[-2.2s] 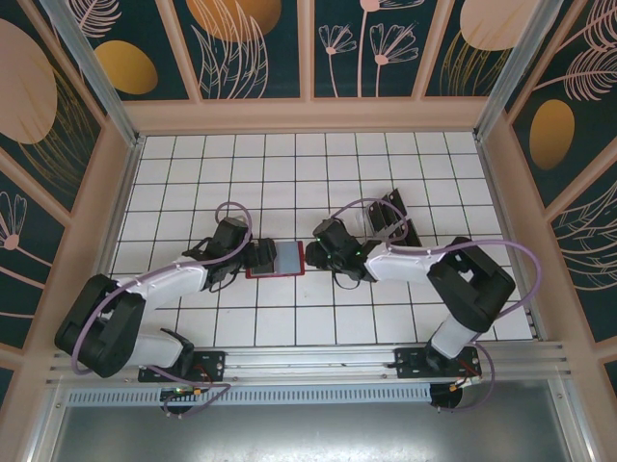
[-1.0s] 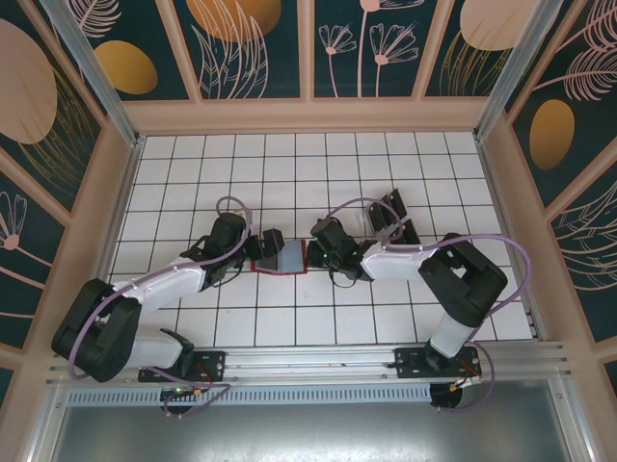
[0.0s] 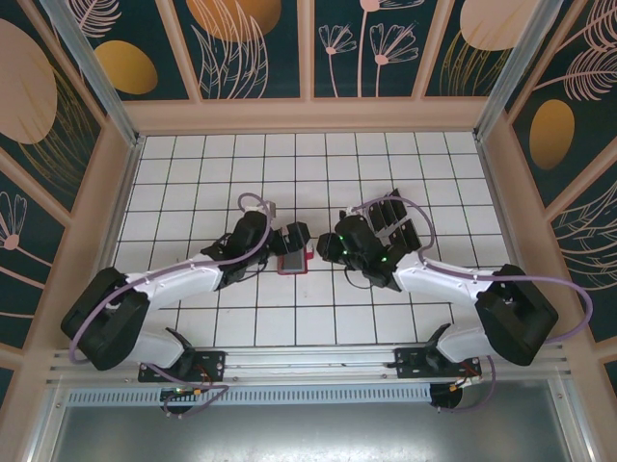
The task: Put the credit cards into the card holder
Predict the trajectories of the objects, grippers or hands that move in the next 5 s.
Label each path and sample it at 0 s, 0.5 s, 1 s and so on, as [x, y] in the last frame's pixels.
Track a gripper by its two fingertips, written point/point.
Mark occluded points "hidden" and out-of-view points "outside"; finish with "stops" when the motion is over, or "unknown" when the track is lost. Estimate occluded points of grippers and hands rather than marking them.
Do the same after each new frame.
red card holder wallet: [292, 257] [286, 256] [281, 256] [285, 258] [289, 259] [291, 260] [291, 260] [298, 259] [305, 259] stops
robot's left gripper: [279, 237]/[306, 230] [226, 216]/[256, 203] [191, 224]/[222, 206] [194, 230]/[225, 213] [226, 240]/[255, 227] [249, 245]/[275, 234] [262, 250]/[285, 239] [288, 241]/[310, 232] [297, 246]/[319, 237] stops
robot's right gripper: [321, 242]/[326, 243] [273, 242]/[277, 242] [235, 239]/[240, 238] [255, 247]/[261, 245] [297, 240]/[310, 239] [320, 247]/[334, 249] [314, 256]/[317, 256] [311, 256]/[314, 257] [332, 262]/[334, 262] [322, 262]/[322, 262] [315, 263]/[315, 263]

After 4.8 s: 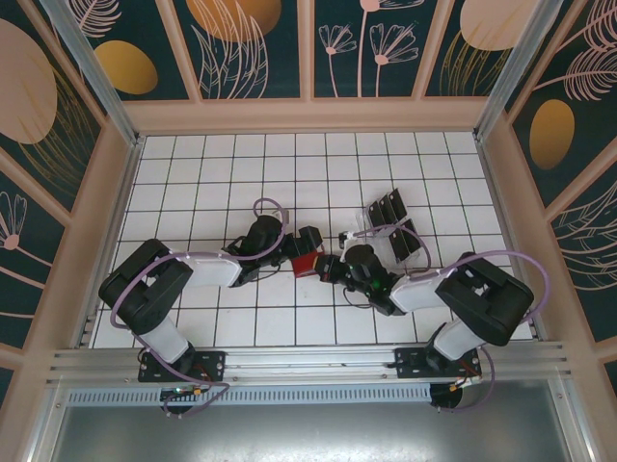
robot's left gripper: [296, 246]/[319, 236] [291, 238]/[316, 229] [259, 231]/[291, 228] [260, 237]/[292, 240] stops
robot's right gripper: [316, 260]/[316, 260] [315, 265]/[315, 265] [312, 265]/[312, 265] [312, 265]/[312, 265] [312, 265]/[312, 265] [311, 266]/[311, 266] [311, 266]/[311, 266] [312, 240]/[318, 242] [316, 237]/[327, 239] [320, 243]/[326, 244] [323, 244]/[323, 244]

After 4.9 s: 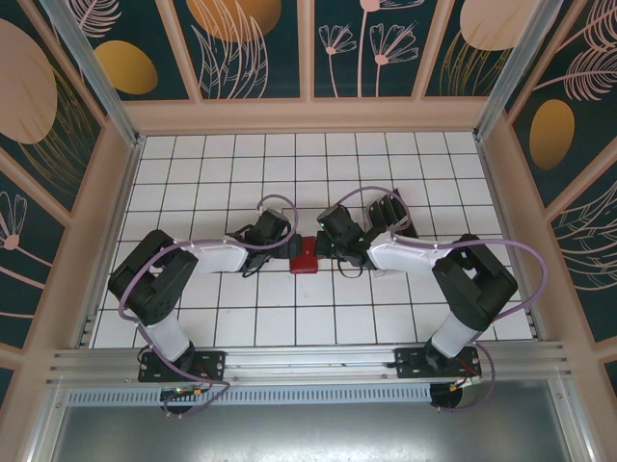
robot's right gripper: [323, 244]/[323, 244] [320, 246]/[320, 246] [310, 244]/[310, 244] [307, 248]/[307, 248] [307, 253]/[307, 253] [307, 248]/[308, 248] stops

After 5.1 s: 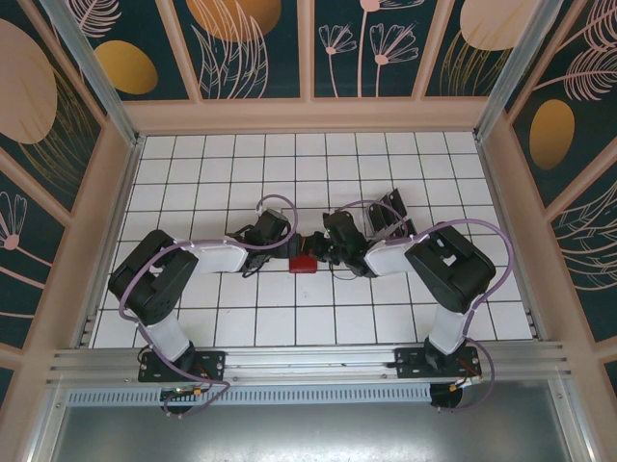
robot's left gripper: [262, 240]/[293, 241] [262, 240]/[293, 241] [262, 240]/[293, 241] [262, 240]/[293, 241] [262, 240]/[293, 241] [262, 240]/[293, 241] [261, 240]/[292, 241] [253, 245]/[284, 245] [258, 259]/[288, 260] stops

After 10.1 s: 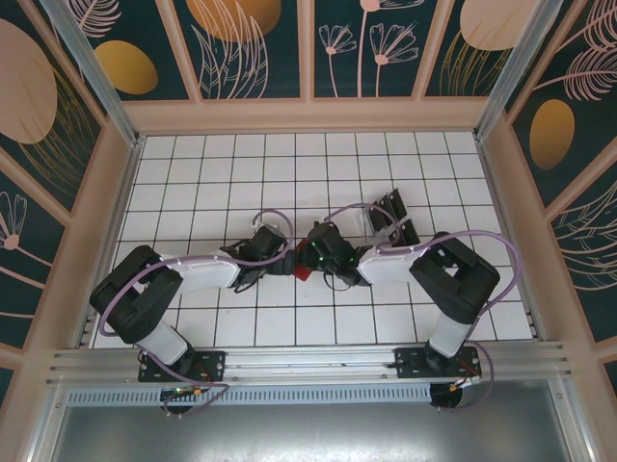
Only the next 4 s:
robot's left gripper: [257, 255]/[289, 258] [250, 247]/[283, 247] [203, 205]/[237, 196] [155, 200]/[191, 191] [157, 219]/[191, 210] [164, 214]/[198, 207] stops
robot's right gripper: [302, 253]/[307, 254] [306, 222]/[322, 226] [365, 178]/[389, 188] [469, 170]/[495, 195] [462, 207]/[490, 229] [446, 211]/[476, 227] [423, 207]/[456, 215] [420, 207]/[453, 214] [420, 205]/[453, 211]

